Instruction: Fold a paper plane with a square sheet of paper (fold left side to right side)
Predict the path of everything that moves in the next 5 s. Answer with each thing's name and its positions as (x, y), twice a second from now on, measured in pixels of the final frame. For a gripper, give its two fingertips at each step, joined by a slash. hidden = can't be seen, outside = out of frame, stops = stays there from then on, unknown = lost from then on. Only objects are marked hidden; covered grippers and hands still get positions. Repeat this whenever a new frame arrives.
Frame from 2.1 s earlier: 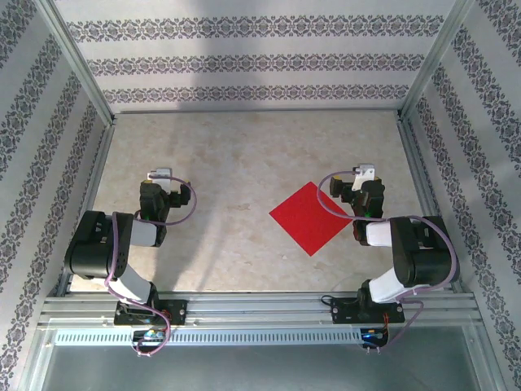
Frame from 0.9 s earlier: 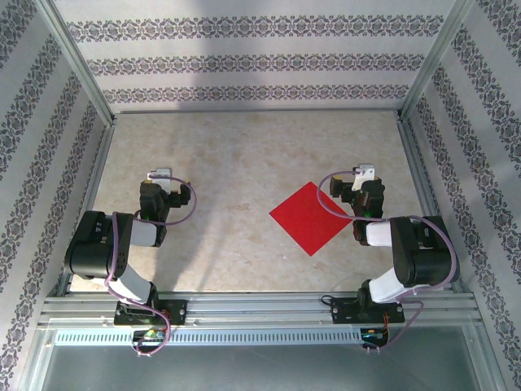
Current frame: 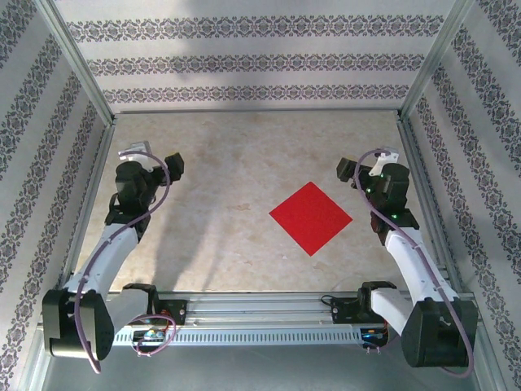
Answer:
red square paper sheet: (311, 218) (311, 218) (308, 217) (273, 218) (260, 222) (257, 223) (257, 223) (257, 223) (257, 222) (256, 222) (257, 218)
robot's left gripper: (148, 160)/(176, 155) (195, 206)/(211, 197) (210, 212)/(224, 205) (199, 209)/(216, 201) (195, 209)/(213, 201) (213, 218)/(222, 214) (234, 226)/(237, 225) (235, 233)/(238, 232) (238, 233)/(239, 232) (238, 232)/(240, 231) (235, 225)/(241, 223)
robot's right gripper: (345, 160)/(371, 166) (302, 197)/(321, 208) (285, 210)/(306, 218) (255, 218)/(271, 218) (241, 232)/(255, 225) (262, 207)/(285, 201) (267, 211)/(292, 206) (265, 212)/(290, 206) (261, 215)/(285, 209) (256, 221)/(272, 218) (256, 222)/(266, 221)

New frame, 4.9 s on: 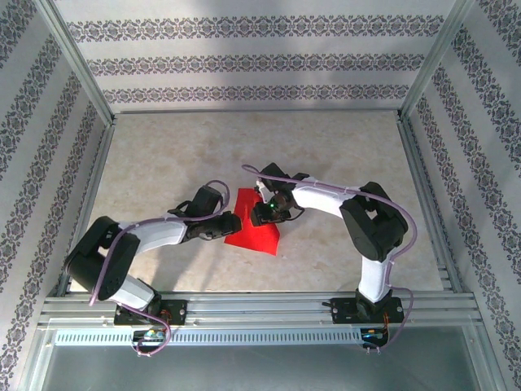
red square paper sheet: (255, 221) (265, 206) (270, 198) (268, 191) (260, 189) (257, 192) (258, 207) (254, 229) (253, 231) (253, 230) (257, 229)
robot's left gripper: (236, 228)/(241, 227) (216, 205)/(229, 203) (225, 194)/(232, 199) (230, 187)/(235, 192) (239, 183)/(239, 187) (238, 188)/(238, 188) (241, 204)/(241, 204) (237, 227)/(237, 227) (235, 228)/(236, 228) (234, 226)/(238, 223) (241, 223)/(248, 219)
robot's right gripper: (256, 223)/(266, 222) (262, 205)/(269, 205) (269, 194)/(271, 193) (266, 187)/(266, 186) (257, 186)/(258, 185) (268, 181)/(275, 181) (279, 194)/(292, 197) (286, 211)/(288, 212) (280, 225)/(280, 225) stops

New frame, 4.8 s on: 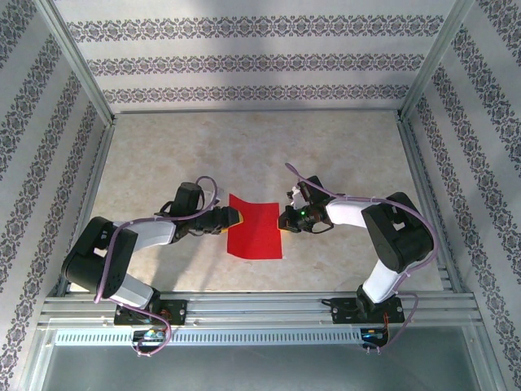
robot's left gripper: (237, 224)/(243, 220) (251, 222)/(258, 219) (258, 224)/(261, 223) (259, 224)/(259, 224) (258, 225)/(258, 225) (259, 224)/(259, 224) (259, 224)/(259, 224) (243, 215)/(254, 214) (245, 226)/(258, 225) (251, 229)/(260, 228) (251, 229)/(260, 228)
robot's right gripper: (278, 228)/(278, 228) (277, 227)/(278, 227) (276, 227)/(277, 228) (276, 227)/(276, 227) (278, 216)/(287, 219) (268, 219)/(276, 224) (268, 223)/(269, 224) (272, 226)/(272, 226) (273, 226)/(274, 227) (273, 228)/(273, 228) (273, 226)/(279, 228)

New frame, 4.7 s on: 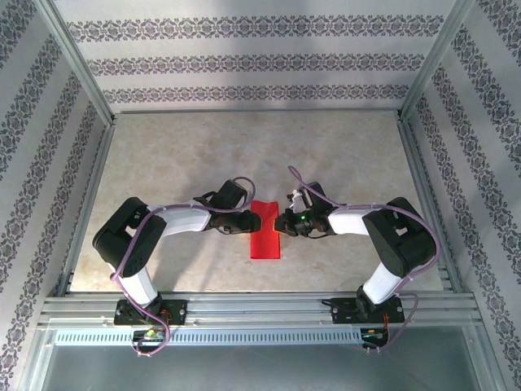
robot's left gripper: (251, 228)/(259, 228) (251, 229)/(260, 228) (251, 229)/(260, 229) (251, 229)/(260, 229) (251, 229)/(260, 229) (251, 229)/(260, 229) (251, 229)/(260, 229) (249, 227)/(260, 227) (247, 212)/(260, 213) (262, 224)/(268, 224) (256, 231)/(260, 231)
robot's right gripper: (273, 228)/(275, 229) (279, 221)/(287, 224) (290, 216)/(299, 219) (290, 218)/(299, 221) (283, 228)/(283, 228) (275, 230)/(275, 230) (273, 234)/(273, 234) stops

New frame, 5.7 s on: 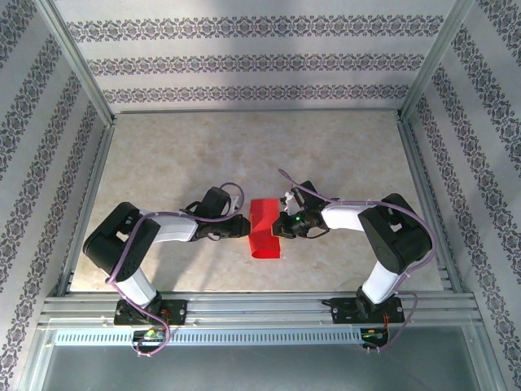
robot's left gripper: (248, 230)/(251, 230) (253, 221)/(255, 221) (258, 232)/(260, 232) (258, 232)/(260, 232) (258, 232)/(260, 232) (259, 232)/(260, 232) (254, 239)/(256, 239) (249, 245)/(251, 245) (257, 232)/(258, 232) (260, 242)/(261, 242) (258, 246)/(259, 247)
robot's right gripper: (273, 235)/(273, 235) (273, 235)/(273, 235) (272, 235)/(273, 235) (272, 234)/(273, 234) (265, 219)/(265, 219) stops

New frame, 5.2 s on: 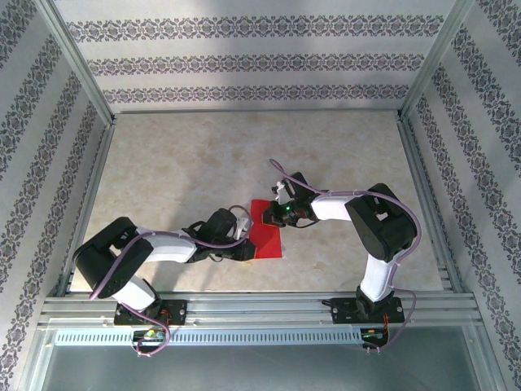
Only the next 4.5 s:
robot's left gripper: (254, 253)/(256, 254) (252, 258)/(254, 258) (251, 241)/(253, 242) (257, 239)/(258, 239) (257, 241)/(258, 241) (258, 241)/(258, 241) (260, 242)/(260, 242) (260, 240)/(261, 240) (262, 232)/(263, 232) (261, 231)/(262, 231)
robot's right gripper: (264, 222)/(264, 222) (264, 222)/(264, 222) (264, 222)/(264, 222) (263, 222)/(263, 222) (264, 221)/(265, 221) (272, 217)/(272, 217) (270, 245)/(270, 245) stops

